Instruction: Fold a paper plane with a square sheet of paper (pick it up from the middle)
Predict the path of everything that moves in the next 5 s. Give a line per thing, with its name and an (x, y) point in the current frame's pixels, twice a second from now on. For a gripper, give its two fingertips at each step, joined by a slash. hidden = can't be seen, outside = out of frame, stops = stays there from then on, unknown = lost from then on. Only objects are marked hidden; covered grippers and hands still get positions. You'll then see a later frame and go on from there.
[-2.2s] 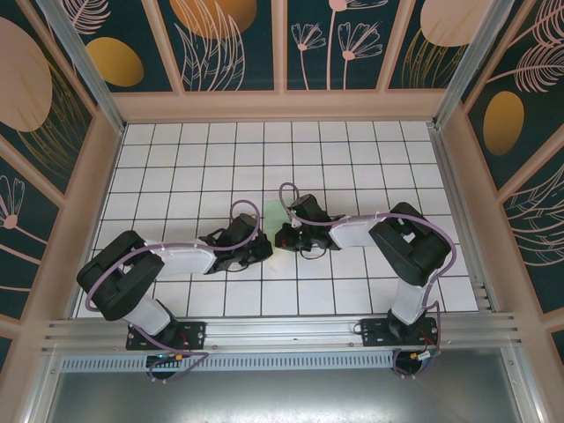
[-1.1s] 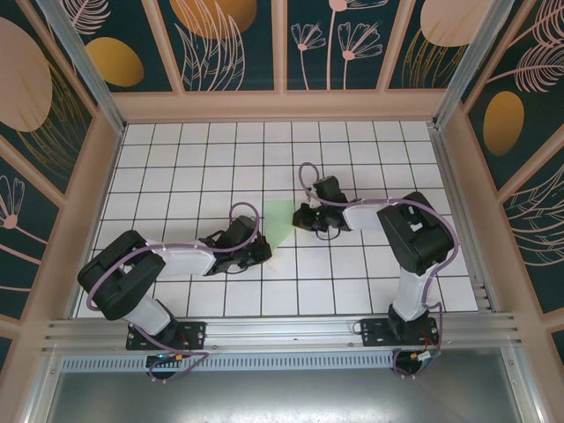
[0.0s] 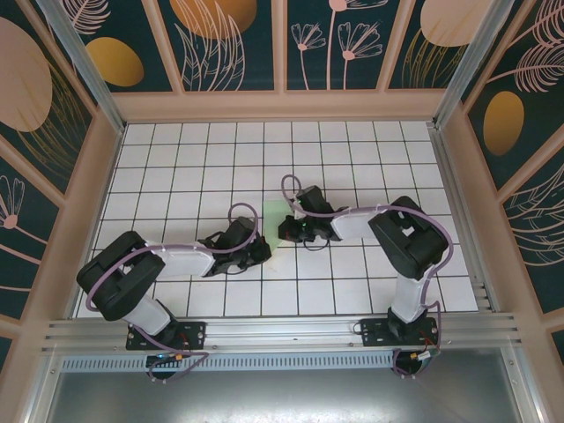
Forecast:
light green folded paper: (278, 224) (278, 225) (278, 226) (278, 226) (278, 226) (278, 226) (277, 225) (283, 218) (299, 202) (310, 220) (315, 233)
robot's left gripper: (268, 254)/(268, 254) (265, 253)/(268, 252) (270, 230)/(276, 228) (266, 234)/(266, 233) (266, 234)/(266, 234) (266, 234)/(266, 233) (264, 235)/(265, 234) (252, 230)/(267, 225) (234, 212)/(262, 205) (262, 215)/(286, 220) (278, 219)/(297, 231)
robot's right gripper: (280, 235)/(280, 235) (306, 213)/(306, 213) (300, 219)/(308, 224) (294, 226)/(302, 232) (287, 226)/(295, 231) (285, 225)/(291, 229) (280, 224)/(284, 227) (283, 224)/(283, 224) (302, 198)/(302, 198) (313, 223)/(313, 223) (321, 238)/(321, 239)

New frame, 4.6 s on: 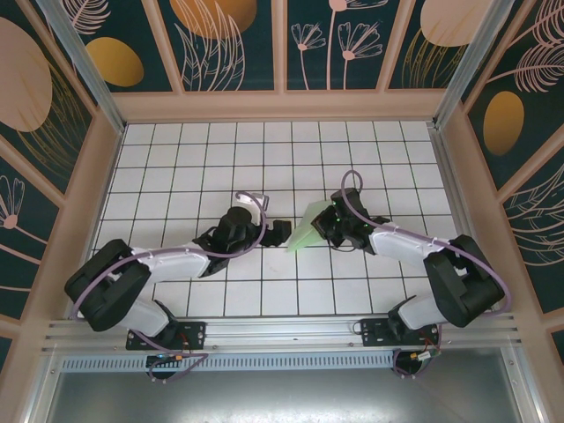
robot's left gripper: (266, 216)/(289, 222) (281, 221)/(300, 234) (297, 235)/(310, 248) (305, 236)/(315, 247) (306, 239)/(312, 247) (306, 242)/(311, 247) (304, 243)/(306, 245) (299, 243)/(300, 244) (297, 241)/(299, 242) (296, 241)/(299, 241) (300, 238)/(304, 239)
robot's right gripper: (314, 225)/(315, 225) (320, 238)/(321, 238) (319, 236)/(320, 237) (322, 237)/(322, 238) (321, 238)/(321, 238) (320, 236)/(320, 237) (321, 216)/(330, 227) (315, 221)/(322, 227) (309, 228)/(314, 233) stops

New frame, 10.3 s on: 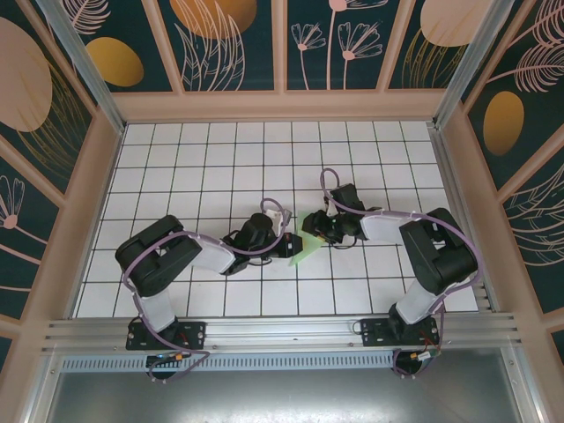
robot's right gripper: (305, 229)/(315, 234) (305, 229)/(315, 234) (306, 230)/(314, 234) (304, 229)/(313, 233) (303, 229)/(312, 233) (302, 228)/(312, 232) (302, 228)/(311, 232) (303, 227)/(312, 231) (306, 221)/(306, 221) (302, 231)/(302, 231) (302, 234)/(302, 234)

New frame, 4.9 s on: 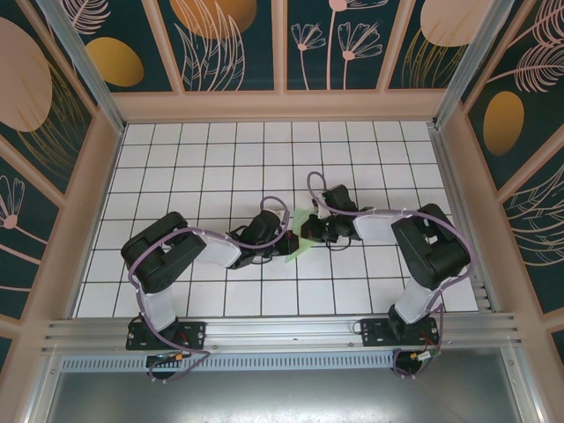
robot's left gripper: (298, 243)/(298, 243) (296, 247)/(296, 247) (293, 251)/(293, 251) (293, 251)/(293, 251) (293, 251)/(293, 251) (292, 251)/(293, 251) (292, 251)/(293, 251) (292, 251)/(293, 251) (292, 250)/(292, 250) (288, 255)/(288, 255) (289, 256)/(289, 256)
robot's right gripper: (301, 234)/(302, 235) (315, 217)/(315, 218) (301, 227)/(302, 227) (296, 238)/(297, 238) (313, 217)/(314, 217) (314, 213)/(315, 213) (304, 223)/(305, 223) (317, 209)/(318, 209) (296, 232)/(297, 232) stops

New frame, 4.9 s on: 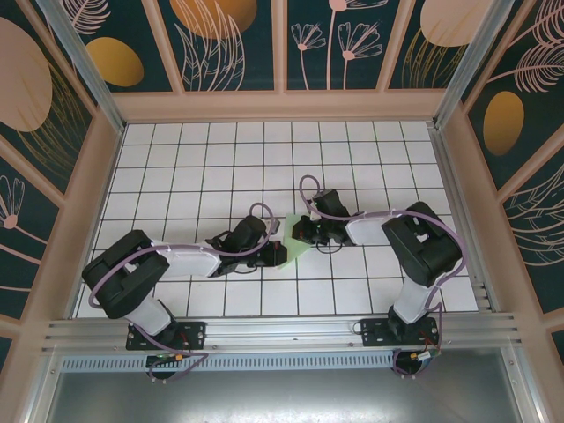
robot's left gripper: (287, 256)/(288, 256) (290, 257)/(290, 257) (288, 258)/(289, 258) (287, 260)/(288, 260) (284, 267)/(284, 267) (280, 260)/(281, 260) stops
robot's right gripper: (293, 235)/(294, 235) (293, 235)/(293, 235) (293, 235)/(293, 235) (293, 235)/(293, 235) (291, 235)/(291, 235) (290, 235)/(291, 235) (291, 234)/(291, 234) (288, 237)/(289, 237) (285, 248)/(286, 248) (286, 249)/(287, 249) (304, 222)/(304, 222)

